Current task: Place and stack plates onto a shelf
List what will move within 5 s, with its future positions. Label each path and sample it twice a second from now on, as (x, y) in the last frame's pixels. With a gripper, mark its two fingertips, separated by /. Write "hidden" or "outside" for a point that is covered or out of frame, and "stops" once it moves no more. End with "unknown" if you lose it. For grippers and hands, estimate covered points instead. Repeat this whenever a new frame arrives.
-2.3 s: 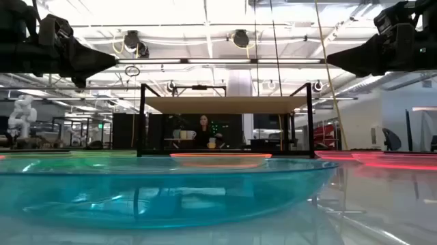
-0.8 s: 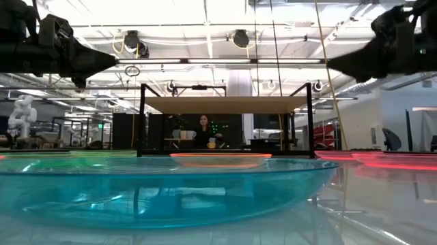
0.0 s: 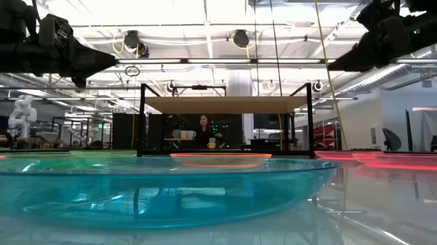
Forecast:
robot's right gripper: (328, 67)/(327, 69) (332, 74)/(332, 76) (336, 96)/(337, 96) (333, 98)/(332, 100) (307, 97)/(305, 99) (304, 113)/(301, 115) (310, 117)/(305, 120) (333, 109)/(327, 113) (355, 119)/(349, 123) (305, 116)/(297, 119) (290, 146)/(278, 137)

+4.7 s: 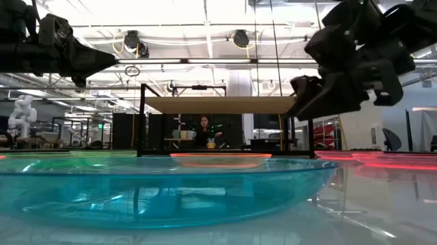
orange translucent plate: (221, 158) (221, 158) (218, 158) (217, 158) (218, 157) (230, 106) (252, 130) (260, 153) (260, 156) (260, 156) (258, 122)
robot's right gripper: (297, 119)/(285, 118) (282, 155)/(270, 144) (259, 171)/(250, 158) (269, 180)/(266, 176) (269, 178)/(269, 178) (258, 93)/(258, 93) (267, 19)/(267, 19) (275, 55)/(275, 55) (295, 140)/(284, 130) (291, 166)/(285, 157) (282, 146)/(282, 146)

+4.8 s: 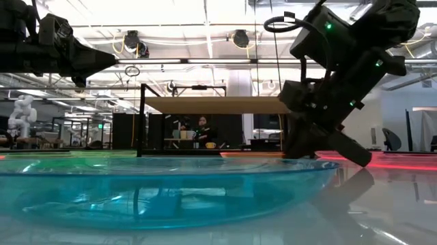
orange translucent plate: (260, 156) (255, 71) (255, 23) (262, 49) (264, 83) (265, 96) stops
robot's left gripper: (116, 62)/(115, 59) (116, 62)/(115, 59) (116, 63)/(115, 59) (116, 63)/(115, 59) (116, 63)/(115, 59) (116, 63)/(115, 59) (116, 63)/(115, 59) (116, 61)/(115, 58) (116, 61)/(115, 58) (116, 55)/(114, 51) (115, 74)/(115, 71)
robot's right gripper: (288, 162)/(287, 161) (275, 83)/(275, 83) (270, 1)/(270, 1) (270, 40)/(270, 40) (267, 88)/(267, 88) (262, 93)/(262, 93) (258, 82)/(258, 79) (258, 25)/(255, 29) (268, 4)/(262, 10) (278, 4)/(273, 9) outside/(289, 2)

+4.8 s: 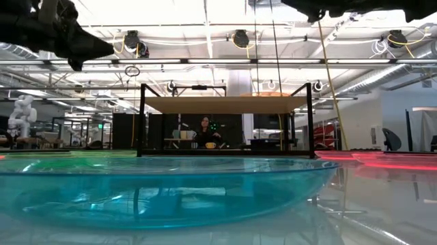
green translucent plate: (102, 154) (102, 154) (102, 154) (102, 154) (102, 154) (102, 154) (102, 154) (101, 149) (98, 140) (105, 101) (143, 56)
robot's left gripper: (115, 55)/(114, 51) (117, 104)/(118, 103) (107, 139)/(109, 139) (103, 149)/(103, 151) (102, 154)/(102, 157) (101, 150)/(101, 156) (99, 155)/(100, 162) (103, 160)/(103, 160) (106, 134)/(106, 134) (113, 87)/(113, 87) (147, 35)/(147, 35)
robot's right gripper: outside outside outside outside outside outside/(302, 0) stops

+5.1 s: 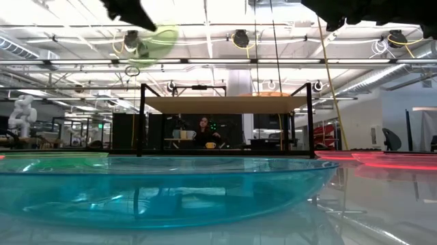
green translucent plate: (152, 47) (183, 43) (214, 40) (243, 45) (264, 65) (262, 85) (264, 89) (265, 94) stops
robot's left gripper: (160, 30)/(160, 30) (202, 38)/(202, 38) (226, 31)/(226, 31) (240, 38)/(240, 38) (255, 67)/(255, 67) (252, 77)/(252, 79) (250, 77)/(250, 81) (244, 56)/(248, 61) (205, 12)/(209, 10) (169, 22)/(172, 16) (163, 28)/(166, 21)
robot's right gripper: outside/(301, 1) outside/(301, 1) outside outside outside outside outside outside outside (314, 6)/(312, 10) (311, 46)/(310, 49)

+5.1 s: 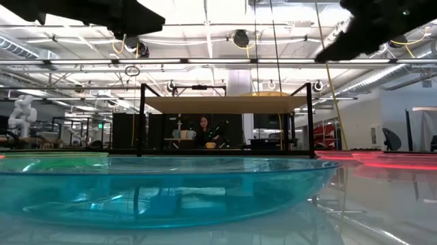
pink translucent plate: (407, 161) (407, 161) (407, 161) (407, 161) (407, 161) (407, 158) (386, 117) (346, 62) (293, 46) (263, 55) (260, 83)
robot's left gripper: (163, 27)/(165, 20) (162, 31)/(164, 25) (156, 37)/(159, 31) (151, 37)/(153, 30) (151, 38)/(153, 32) (150, 41)/(153, 35) (150, 41)/(153, 34) (150, 42)/(153, 35) stops
robot's right gripper: (318, 58)/(315, 61) (356, 106)/(349, 110) (397, 129)/(385, 133) outside outside outside outside (379, 5)/(379, 5) outside (265, 45)/(265, 45) (260, 80)/(260, 80)

